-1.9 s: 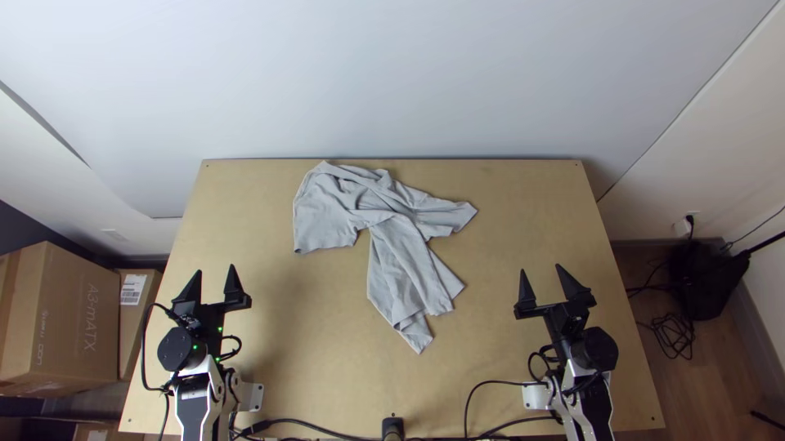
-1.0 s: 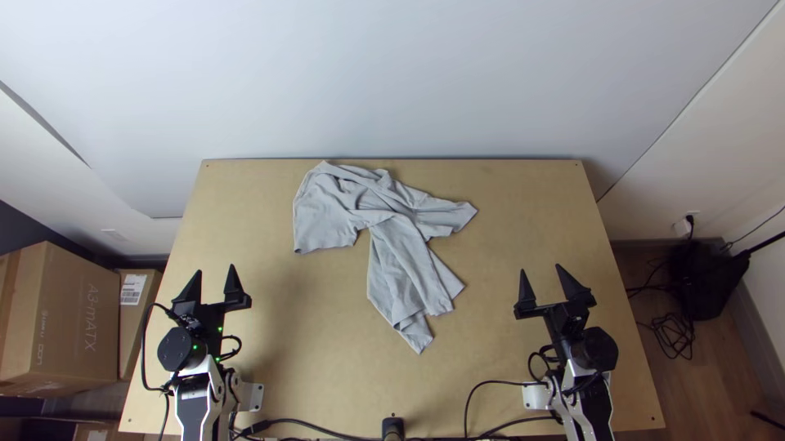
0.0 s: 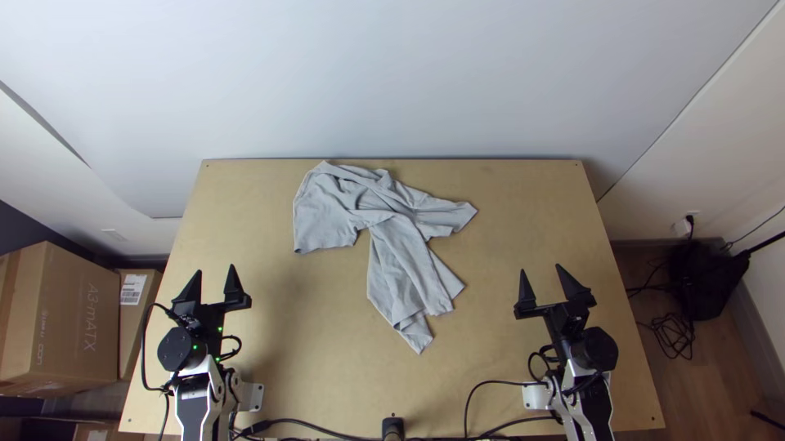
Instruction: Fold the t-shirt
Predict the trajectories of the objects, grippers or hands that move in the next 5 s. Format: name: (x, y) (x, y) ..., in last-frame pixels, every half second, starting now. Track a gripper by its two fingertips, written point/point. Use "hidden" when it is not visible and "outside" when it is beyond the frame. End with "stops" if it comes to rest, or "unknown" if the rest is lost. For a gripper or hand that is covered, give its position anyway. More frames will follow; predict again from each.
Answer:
robot's left gripper: (203, 270)/(240, 265) (205, 269)/(242, 265) (218, 267)/(255, 269) (230, 232)/(269, 241) (319, 268)/(346, 298) (380, 279)/(394, 317) (431, 291)/(438, 330) (443, 293)/(449, 329) (444, 294)/(452, 329) stops
robot's right gripper: (521, 269)/(558, 263) (524, 267)/(561, 264) (529, 261)/(569, 254) (525, 234)/(567, 226) (520, 216)/(557, 216) (556, 220)/(593, 231) (574, 235)/(607, 251) (581, 240)/(611, 260) stops

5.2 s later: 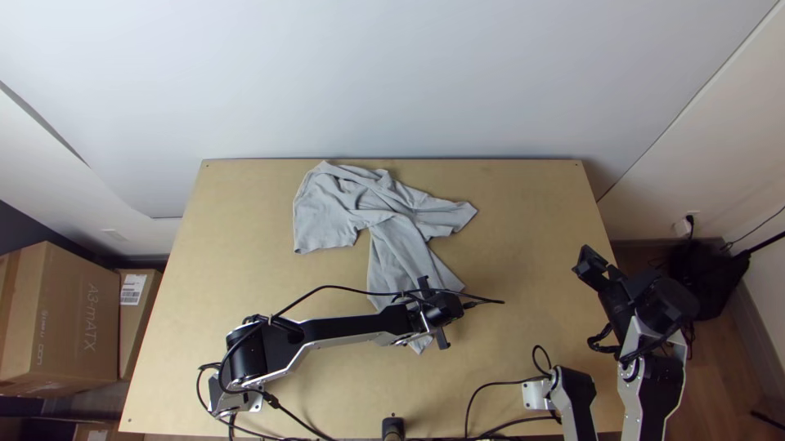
grey t-shirt: (385, 240) (384, 239) (379, 235) (369, 244) (361, 253) (359, 255) (359, 255) (369, 257) (391, 261) (424, 272) (424, 272)
robot's left gripper: (446, 291)/(456, 325) (424, 257)/(442, 292) (354, 218)/(383, 247) (265, 219)/(304, 245) (247, 280)/(280, 311) (251, 306)/(277, 342) (257, 304)/(283, 339) (259, 301)/(285, 336) stops
robot's right gripper: (583, 243)/(611, 264) (575, 242)/(602, 263) (540, 216)/(568, 235) (474, 172)/(505, 185) (389, 147)/(422, 151) (353, 174)/(383, 170) (377, 185)/(405, 182) (408, 204)/(437, 201) (491, 225)/(525, 228) (542, 274)/(578, 283) (500, 211)/(534, 214)

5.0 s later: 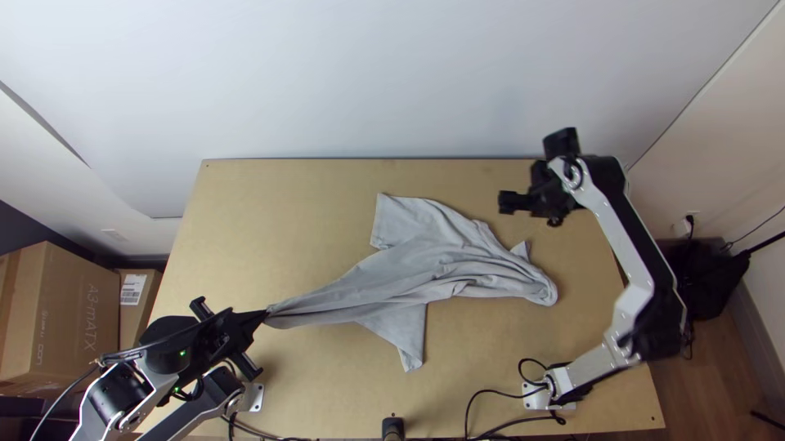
grey t-shirt: (424, 272) (424, 272) (424, 272) (424, 272) (424, 272) (421, 269) (414, 262) (392, 229) (373, 163) (386, 243) (379, 318)
robot's left gripper: (257, 296)/(284, 331) (257, 295)/(285, 328) (258, 295)/(286, 328) (258, 295)/(286, 328) (258, 295)/(286, 328) (248, 281)/(280, 309) (229, 240)/(268, 250) (206, 156)/(250, 159) (110, 79)/(169, 70) outside (27, 214)/(84, 215)
robot's right gripper: (500, 211)/(534, 214) (463, 199)/(491, 204) (443, 197)/(471, 195) (432, 202)/(459, 198) (432, 208)/(459, 203) (435, 205)/(463, 199) (503, 185)/(536, 188) (517, 157)/(555, 158) (539, 101)/(591, 89) (715, 172)/outside (664, 161)/(734, 141)

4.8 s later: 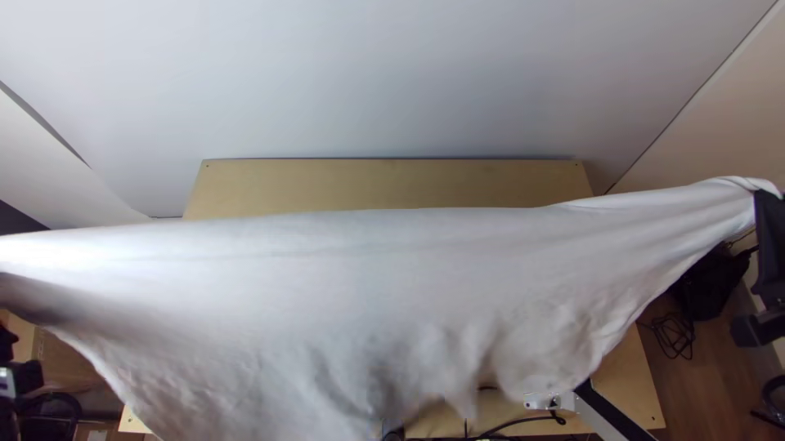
grey t-shirt: (374, 312) (385, 326) (394, 315) (392, 292) (392, 268) (392, 259) stops
robot's left gripper: outside (193, 231)/(235, 233) (251, 218)/(285, 219) (263, 190)/(293, 188) (261, 162)/(289, 158) (262, 152)/(290, 147) (228, 147)/(257, 135) (240, 219)/(275, 219) (245, 268)/(279, 277) (245, 268)/(280, 278) (248, 282)/(280, 301)
robot's right gripper: (723, 184)/outside (515, 196)/(556, 184) (468, 201)/(499, 198) (462, 175)/(490, 175) (464, 147)/(491, 147) (475, 140)/(504, 140) (521, 155)/(555, 164) (528, 248)/(565, 255) (514, 292)/(549, 297) (498, 306)/(531, 309) (489, 310)/(521, 310)

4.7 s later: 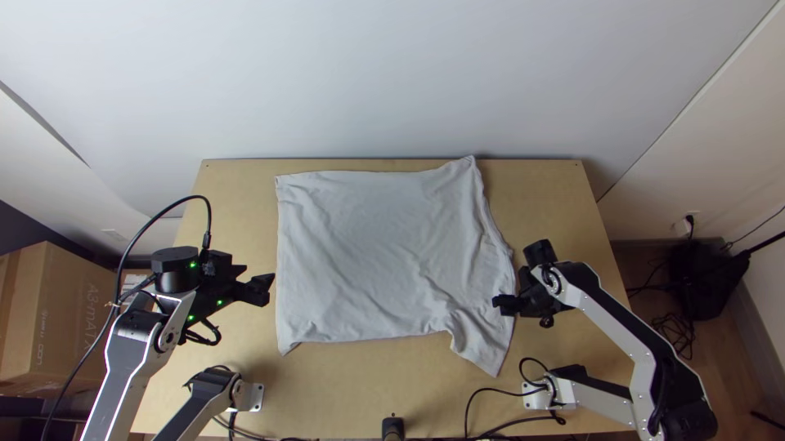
grey t-shirt: (392, 260) (392, 260) (392, 260) (392, 260) (393, 259) (394, 259) (395, 243) (391, 214) (382, 159) (394, 118) (411, 192)
robot's left gripper: (245, 267)/(279, 278) (252, 306)/(277, 334) (267, 330)/(279, 365) (276, 333)/(290, 365) (278, 334)/(291, 367) (282, 333)/(295, 365) (257, 285)/(285, 302) (234, 226)/(269, 232) (201, 134)/(243, 134) (108, 51)/(166, 43) outside
robot's right gripper: (495, 312)/(527, 314) (489, 309)/(520, 309) (487, 306)/(519, 305) (486, 304)/(517, 303) (486, 302)/(518, 301) (490, 302)/(523, 301) (505, 281)/(538, 284) (514, 213)/(549, 215) (518, 108)/(558, 109) (561, 14)/(614, 15) outside

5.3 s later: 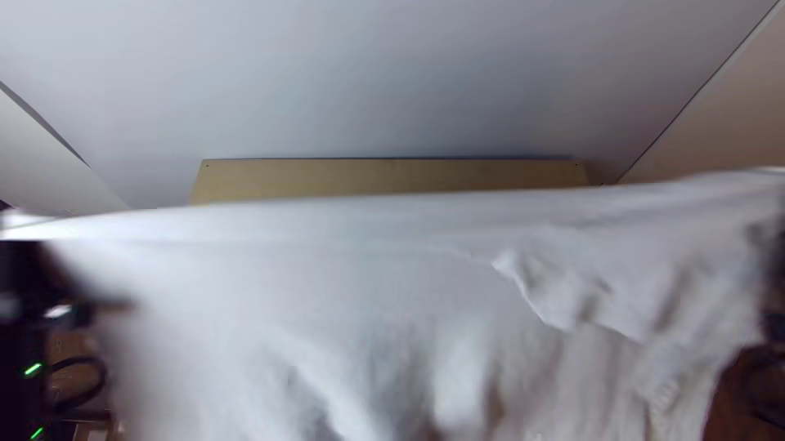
grey t-shirt: (411, 325) (389, 343) (385, 318) (381, 291) (380, 261) (380, 254) (380, 259) (380, 266) stops
robot's left gripper: outside/(46, 203) (225, 243)/(262, 244) (248, 225)/(280, 224) (245, 184)/(275, 180) (256, 163)/(284, 158) (256, 166)/(284, 160) (256, 181)/(283, 175) (253, 201)/(281, 195) (254, 219)/(281, 213) (240, 222)/(270, 216) (216, 223)/(249, 217)
robot's right gripper: outside (514, 224)/(548, 223) (487, 204)/(519, 207) (468, 169)/(497, 174) (462, 146)/(490, 152) (463, 145)/(491, 151) (465, 167)/(493, 172) (469, 185)/(498, 191) (468, 215)/(498, 219) (484, 212)/(516, 219) (491, 273)/(526, 280)

